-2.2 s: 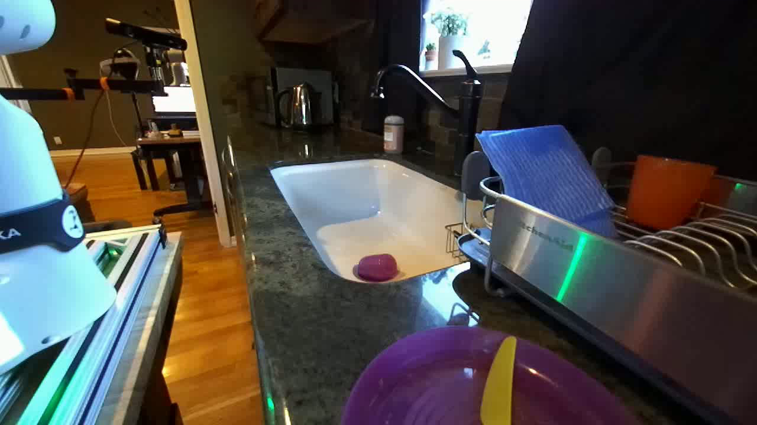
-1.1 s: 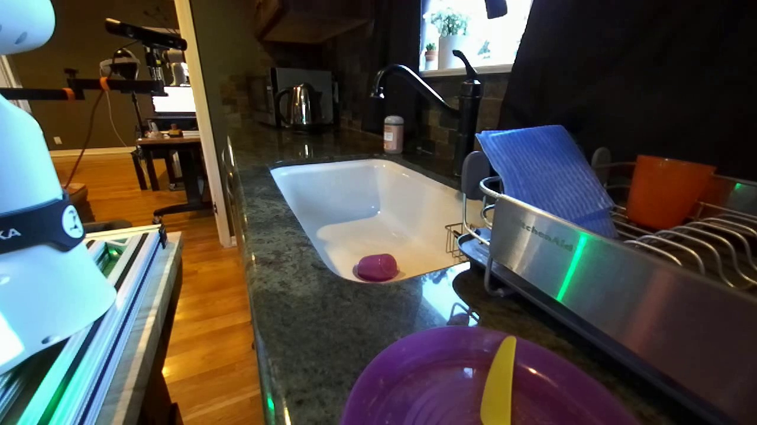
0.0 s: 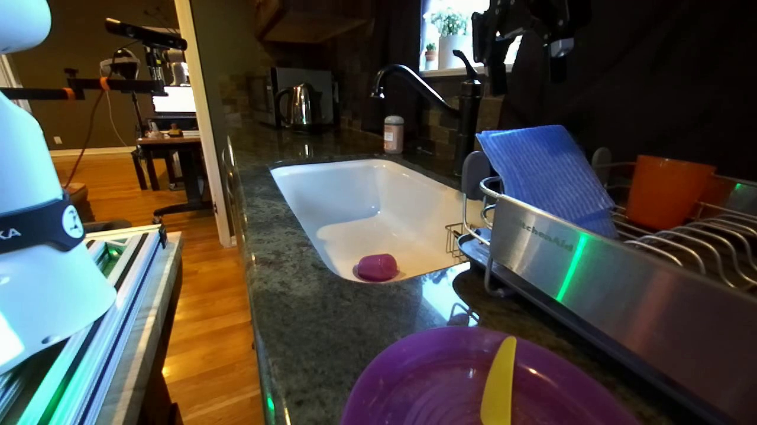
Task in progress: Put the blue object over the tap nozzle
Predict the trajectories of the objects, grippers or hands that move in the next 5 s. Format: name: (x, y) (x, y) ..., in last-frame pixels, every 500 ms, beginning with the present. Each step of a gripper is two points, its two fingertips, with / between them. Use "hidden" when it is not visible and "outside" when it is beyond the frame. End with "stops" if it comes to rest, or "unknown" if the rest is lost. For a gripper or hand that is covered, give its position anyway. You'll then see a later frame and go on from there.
blue cloth: (549, 185) (549, 185) (549, 185) (549, 185) (549, 185) (549, 185) (549, 185) (550, 186) (552, 186) (552, 174) (540, 139)
black robot gripper: (498, 94)/(558, 81) (500, 114)/(555, 108) (501, 122)/(553, 119) (501, 127)/(553, 125) (502, 128)/(555, 128) (505, 127)/(559, 127) (508, 134)/(561, 135) (516, 141)/(552, 143) (526, 148)/(539, 150) (540, 129)/(547, 130) outside

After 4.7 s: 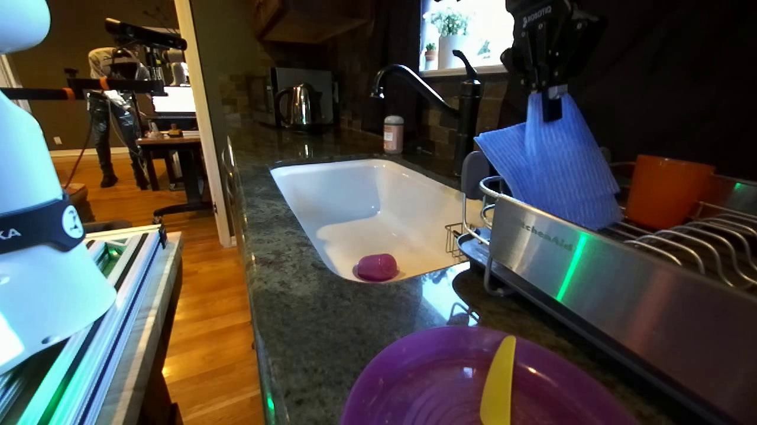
blue cloth: (552, 168) (533, 125) (514, 82) (491, 44) (478, 13) (445, 16) (428, 62) (408, 76) (392, 81) (379, 82) (351, 81)

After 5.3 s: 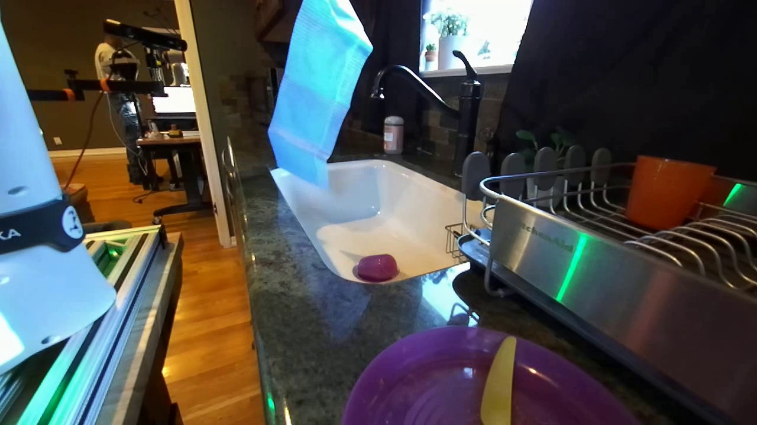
blue cloth: (317, 78) (339, 93) (337, 83) (334, 70) (338, 56) (353, 44) (339, 58) (350, 65) (362, 72) (373, 79) (381, 86)

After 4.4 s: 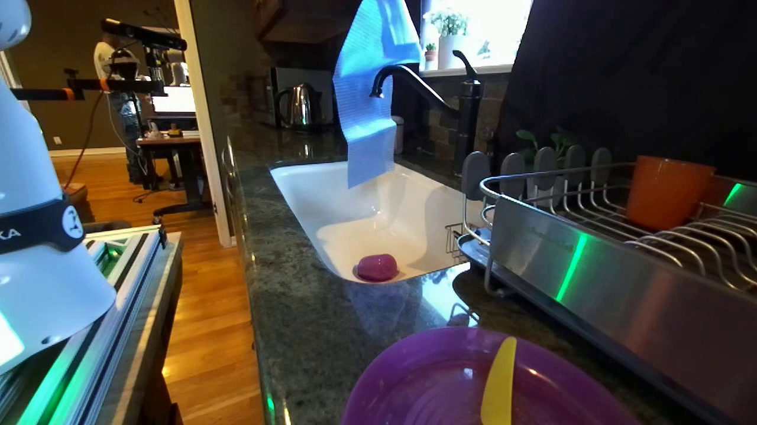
blue cloth: (371, 78) (380, 85) (380, 82) (370, 66) (371, 57) (381, 54) (389, 52) (378, 51) (368, 50) stops

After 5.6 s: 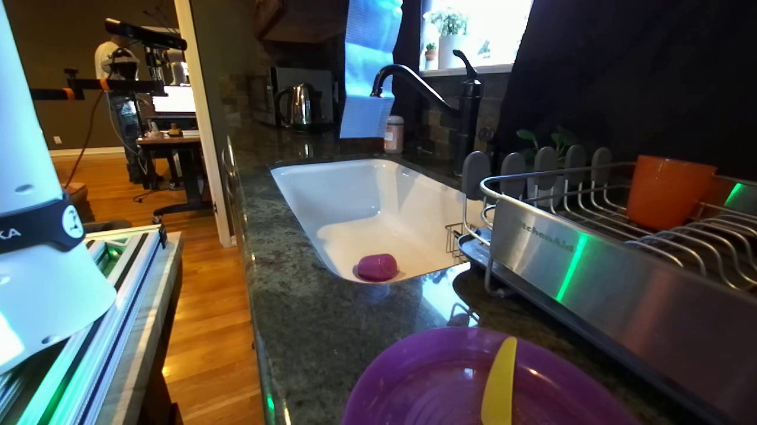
blue cloth: (371, 42) (356, 49) (363, 51) (376, 54) (386, 63) (391, 70) (395, 77) (403, 86) (406, 89) (409, 97) (413, 110)

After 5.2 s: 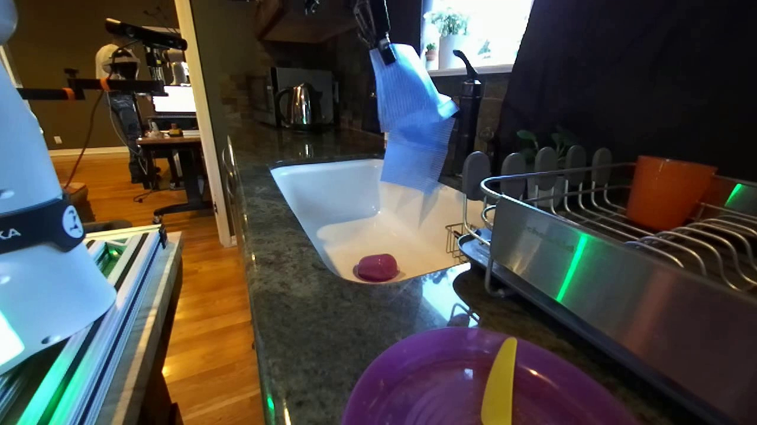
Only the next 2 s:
black robot gripper: (386, 63)/(390, 63) (381, 75)/(385, 76) (375, 83)/(381, 84) (364, 59)/(385, 58) (352, 35)/(389, 32)

